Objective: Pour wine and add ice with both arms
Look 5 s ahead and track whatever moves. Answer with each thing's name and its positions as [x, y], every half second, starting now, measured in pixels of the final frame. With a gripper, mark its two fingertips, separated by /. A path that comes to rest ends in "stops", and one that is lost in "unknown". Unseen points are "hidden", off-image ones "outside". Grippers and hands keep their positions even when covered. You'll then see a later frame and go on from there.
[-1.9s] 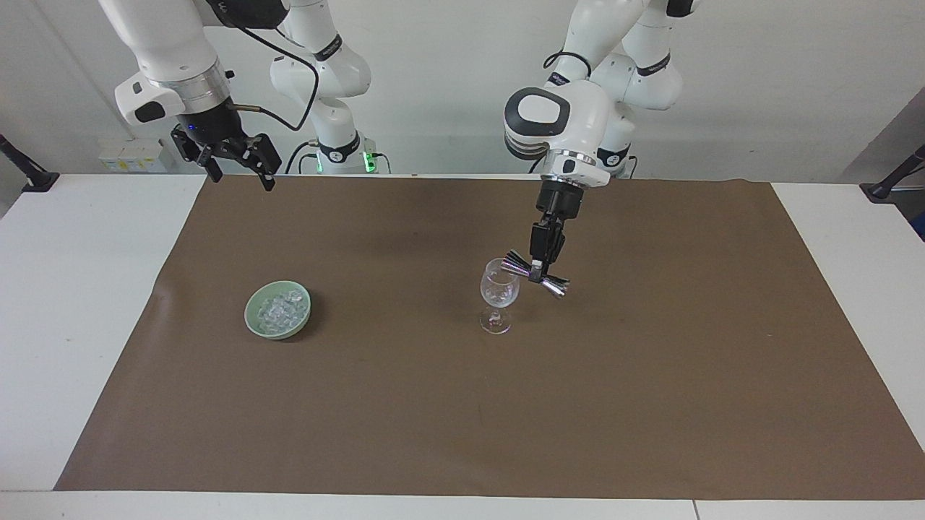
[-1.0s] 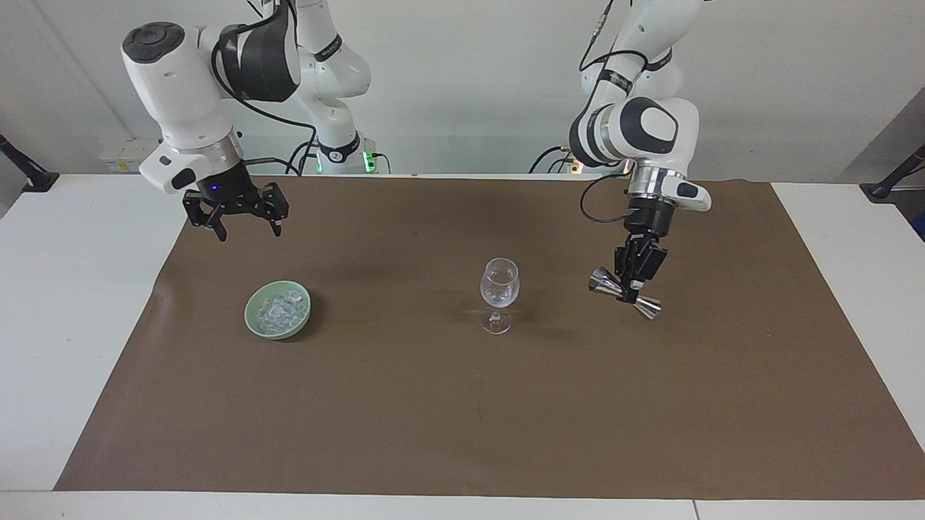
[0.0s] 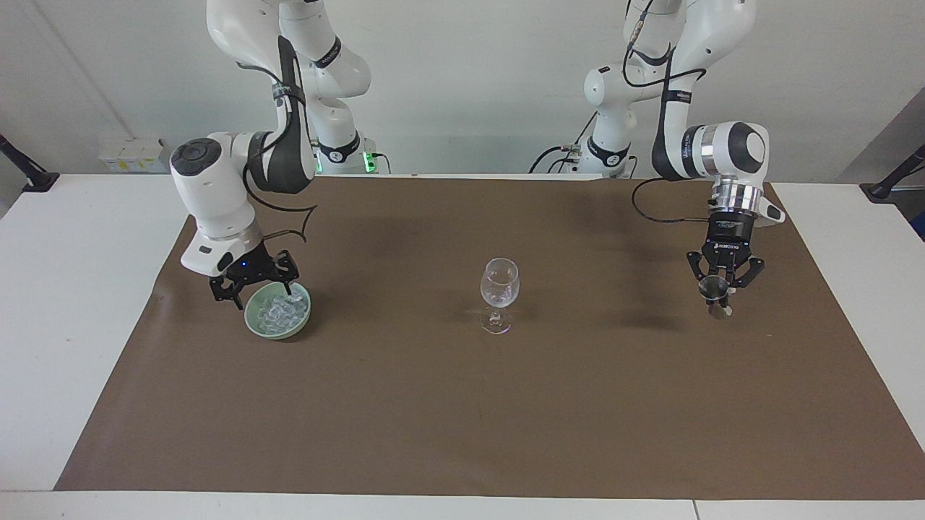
metal double-ended jigger: [717, 296] [729, 300] [727, 314] [734, 320] stops
clear ice cube: [275, 309] [275, 309] [275, 309] [275, 309] [275, 309] [274, 309] [270, 306] [269, 292] [282, 268] [309, 254] [341, 248]
robot's left gripper: [725, 307]/[713, 305] [736, 313]/[725, 311] [730, 323]/[720, 321] [739, 328]/[729, 325] [745, 332]/[734, 329] stops
robot's right gripper: [242, 305]/[287, 292] [252, 312]/[294, 299] [262, 312]/[291, 303] [262, 313]/[289, 305] [264, 314]/[286, 307] [268, 313]/[282, 309] [262, 309]/[277, 305] [263, 294]/[279, 292] [276, 268]/[293, 266] [303, 254]/[320, 254] [337, 249]/[353, 249]

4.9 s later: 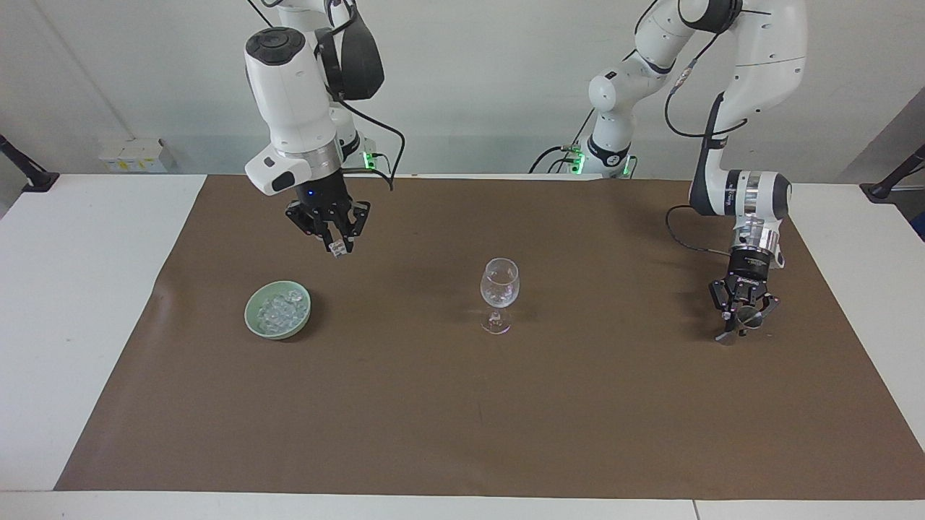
clear ice cube: [338, 248] [350, 249] [419, 256] [477, 254] [496, 254] [500, 259] [505, 266] [505, 268] [504, 269] [504, 269] [500, 292]
robot's left gripper: [744, 336]/[731, 332] [747, 336]/[730, 331] [751, 336]/[727, 329] [761, 334]/[719, 322] [765, 333]/[721, 320] [772, 328]/[726, 315] [776, 320]/[728, 309] [774, 315]/[724, 304] [777, 309]/[724, 295] [766, 296]/[735, 279] [734, 262]/[740, 244]
robot's right gripper: [331, 248]/[348, 249] [375, 249]/[392, 249] [428, 253]/[444, 253] [473, 256]/[489, 255] [490, 258]/[506, 257] [494, 265]/[509, 262] [500, 271]/[516, 268] [499, 272]/[514, 269] [498, 273]/[514, 270] [493, 272]/[519, 268] [484, 268]/[528, 261]

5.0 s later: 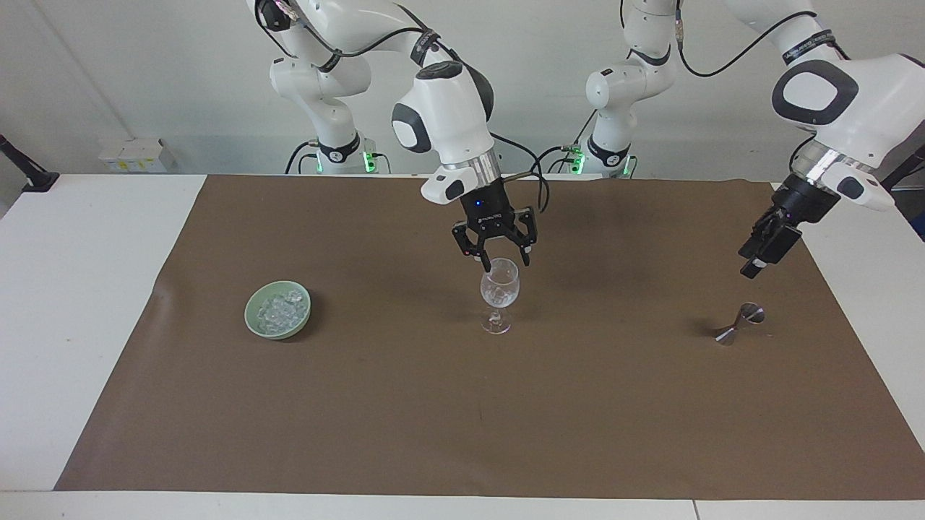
robot's left gripper: [730, 259]/[739, 241] [710, 223]/[737, 206] [725, 198]/[759, 182] [719, 196]/[755, 181] [721, 186]/[758, 171] [713, 180]/[752, 167] [716, 175]/[756, 162] [714, 169]/[762, 165] [721, 194]/[770, 191] stops
robot's right gripper: [481, 268]/[527, 261] [427, 269]/[474, 271] [350, 262]/[397, 270] [292, 246]/[339, 254] [245, 224]/[294, 232] [207, 205]/[258, 211] [193, 179]/[245, 185] [183, 178]/[235, 184] [189, 176]/[241, 182] [196, 171]/[247, 177] [198, 172]/[249, 177]

